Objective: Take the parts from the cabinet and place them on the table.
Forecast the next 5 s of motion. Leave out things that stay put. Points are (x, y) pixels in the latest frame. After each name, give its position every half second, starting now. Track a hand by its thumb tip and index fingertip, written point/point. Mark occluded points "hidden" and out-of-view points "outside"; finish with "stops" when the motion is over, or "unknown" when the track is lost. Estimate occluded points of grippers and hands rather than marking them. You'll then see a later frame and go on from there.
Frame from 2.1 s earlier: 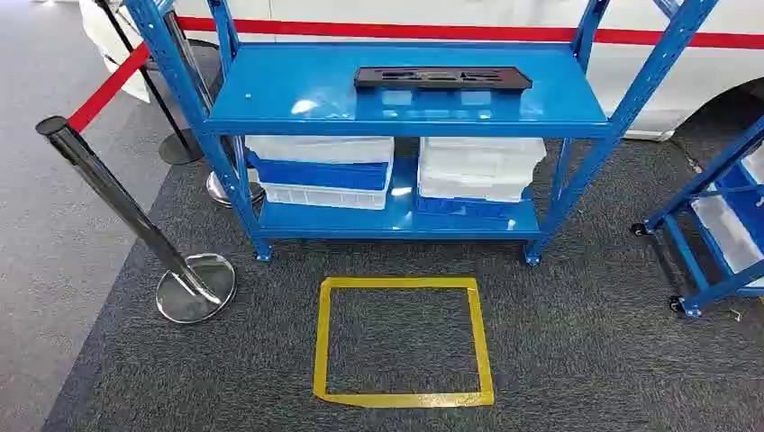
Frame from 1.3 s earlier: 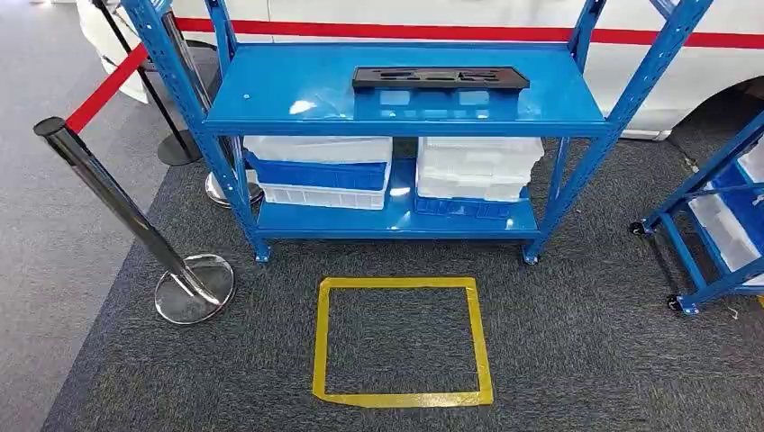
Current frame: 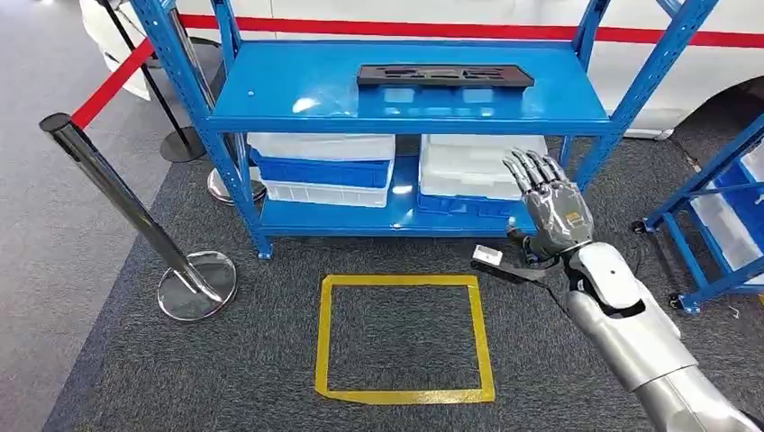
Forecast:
black license plate holder: (445, 75) (445, 75) (445, 75) (446, 78) (426, 70) (423, 76) (418, 80) (421, 95) (430, 108) (430, 125) (440, 139)
right robot hand: (510, 230)/(505, 161) (510, 243)/(505, 174) (506, 255)/(499, 185) (506, 258)/(501, 187) (511, 264)/(507, 192) (505, 262)/(503, 192) (500, 257)/(493, 185) (490, 251)/(484, 178) (484, 251)/(478, 178) (479, 249)/(472, 173) (473, 247)/(465, 173)

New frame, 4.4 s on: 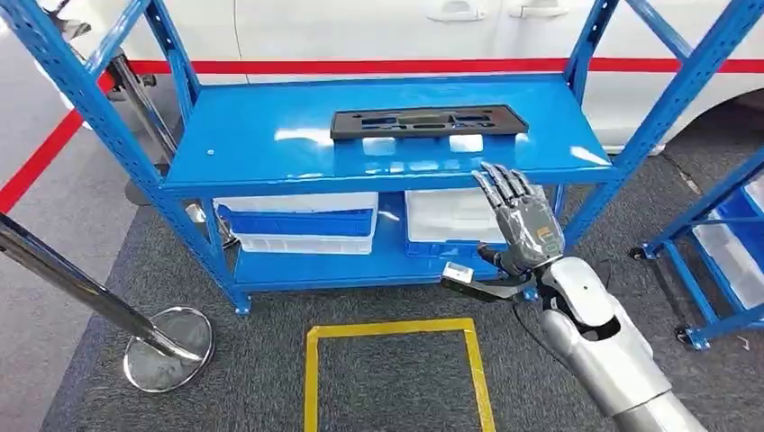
black license plate holder: (429, 122) (438, 136) (447, 151) (460, 175) (445, 192) (460, 212) (456, 232) (451, 248) (444, 246) (442, 246) (420, 232)
right robot hand: (480, 249)/(474, 173) (474, 248)/(467, 173) (469, 246)/(460, 173) (470, 253)/(460, 178) (475, 252)/(464, 178) (482, 267)/(470, 197) (482, 269)/(468, 204) (480, 270)/(465, 213) (474, 268)/(462, 232) (472, 267)/(462, 241) (470, 255)/(456, 230)

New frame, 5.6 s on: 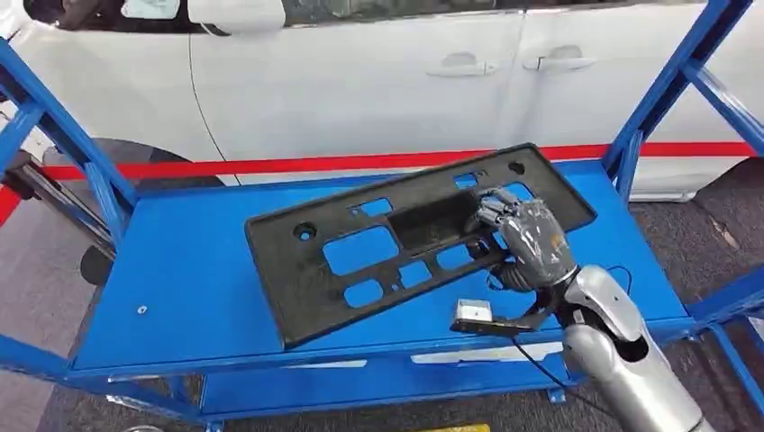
black license plate holder: (414, 242) (393, 269) (372, 296) (331, 287) (295, 278) (304, 276) (340, 279) (352, 274) (361, 274) (355, 274) (341, 272)
right robot hand: (485, 258)/(468, 224) (473, 272)/(456, 244) (461, 286)/(444, 264) (424, 276)/(406, 252) (392, 266)/(372, 240) (406, 265)/(384, 238) (443, 271)/(418, 245) (451, 267)/(429, 241) (457, 269)/(436, 241) (447, 270)/(426, 242) (432, 268)/(411, 241)

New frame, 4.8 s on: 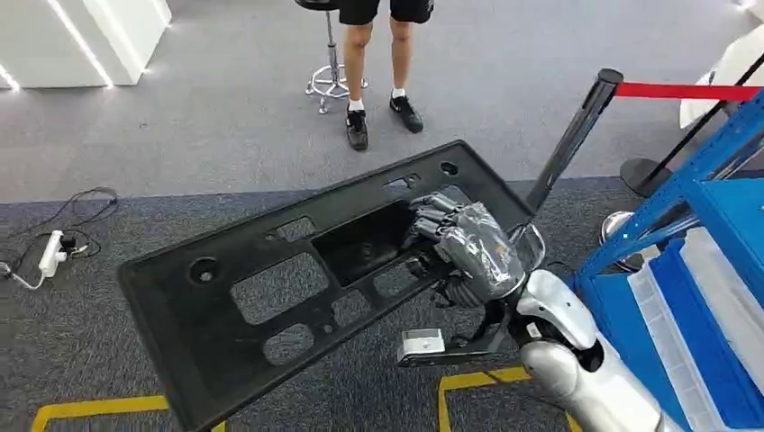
black license plate holder: (334, 272) (351, 272) (363, 268) (376, 264) (378, 264) (380, 259) (384, 255) (389, 250) (396, 246) (410, 233) (454, 192)
right robot hand: (426, 268)/(406, 240) (441, 268)/(419, 243) (453, 265)/(432, 240) (465, 262)/(445, 237) (468, 259)/(448, 233) (470, 255)/(449, 231) (473, 253)/(452, 228) (477, 251)/(456, 225) (483, 247)/(459, 221) (494, 238)/(469, 211) (530, 208)/(504, 179)

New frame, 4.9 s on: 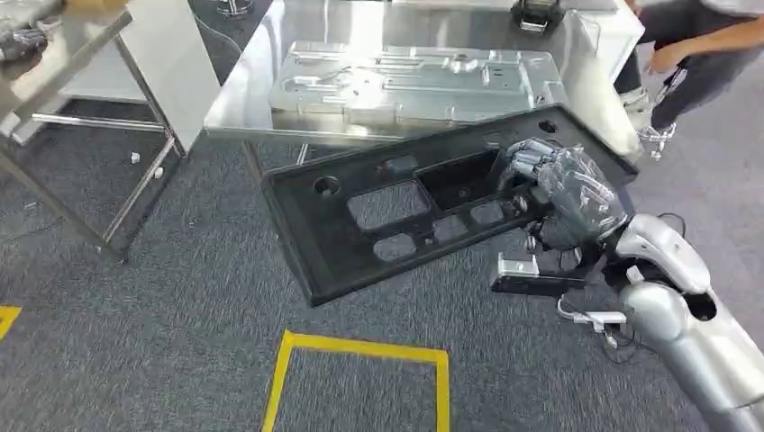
black license plate holder: (446, 198) (485, 169) (491, 159) (486, 175) (481, 192) (476, 209) (464, 208) (456, 207) (452, 204) (449, 199) (451, 196)
right robot hand: (524, 211)/(498, 184) (555, 195)/(530, 161) (560, 189)/(535, 154) (538, 202)/(519, 172) (516, 216)/(503, 191) (494, 230)/(487, 209) (476, 243)/(469, 201) (458, 249)/(457, 197) (448, 245)/(456, 197) stops

